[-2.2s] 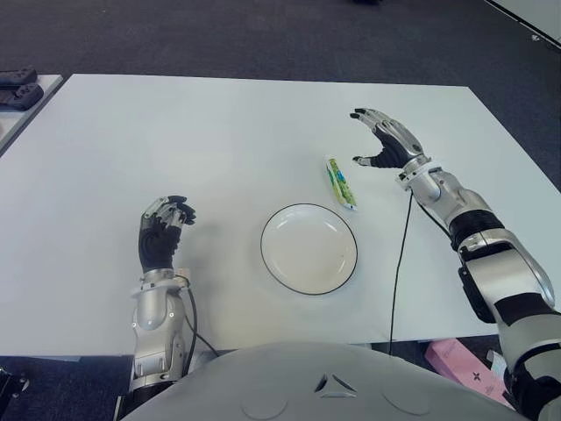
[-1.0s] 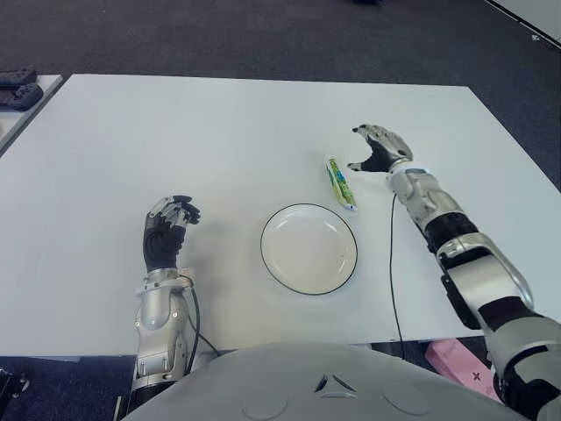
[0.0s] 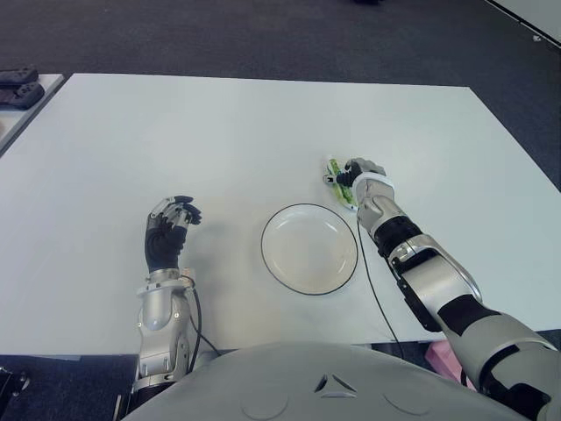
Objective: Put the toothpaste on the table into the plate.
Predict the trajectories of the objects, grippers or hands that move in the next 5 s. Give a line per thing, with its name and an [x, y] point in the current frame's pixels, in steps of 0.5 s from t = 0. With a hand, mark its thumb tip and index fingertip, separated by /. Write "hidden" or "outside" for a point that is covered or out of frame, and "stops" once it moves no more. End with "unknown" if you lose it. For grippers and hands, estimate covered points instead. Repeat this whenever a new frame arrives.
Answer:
green and white toothpaste tube: [341, 182] [341, 182] [341, 182] [342, 183] [357, 184] [372, 183] [371, 181] [366, 179] [361, 177] [355, 177] [349, 177]
right robot hand: [324, 179]/[345, 166] [323, 178]/[346, 167] [322, 180]/[346, 169] [324, 182]/[347, 170] [339, 178]/[352, 170] [350, 176]/[358, 167] [351, 176]/[358, 167] [349, 176]/[356, 167] [347, 176]/[355, 167] [343, 177]/[347, 164] [339, 178]/[338, 162]

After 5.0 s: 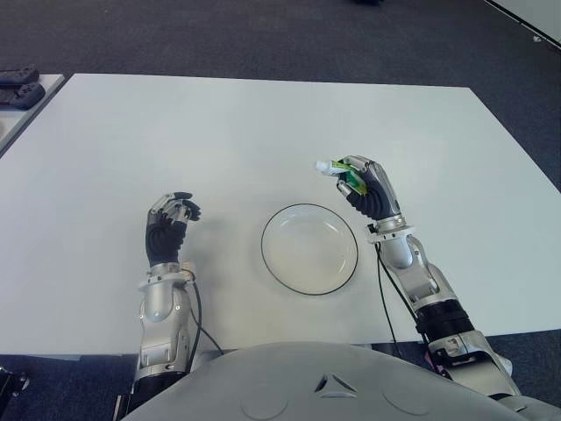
green and white toothpaste tube: [349, 177] [337, 198] [326, 231] [320, 246] stops
right robot hand: [339, 178]/[338, 162] [328, 201]/[320, 185] [317, 237]/[307, 223] [311, 252]/[299, 240] [307, 250]/[298, 238] [303, 248]/[296, 228] [298, 248]/[292, 215] [308, 234]/[301, 200] [322, 216]/[315, 187] [340, 195]/[337, 171] [373, 176]/[373, 160]

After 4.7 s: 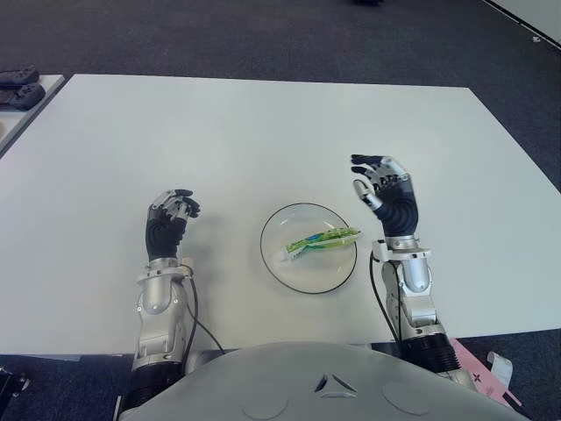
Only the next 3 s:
left robot hand: [187, 203]/[193, 193] [191, 200]/[198, 191] [198, 198]/[206, 189] [198, 200]/[206, 190] stops
right robot hand: [355, 182]/[352, 161] [384, 172]/[388, 158] [401, 175]/[408, 164] [388, 187]/[396, 176] [374, 196]/[379, 189] [370, 209]/[370, 198] [366, 216]/[365, 205]

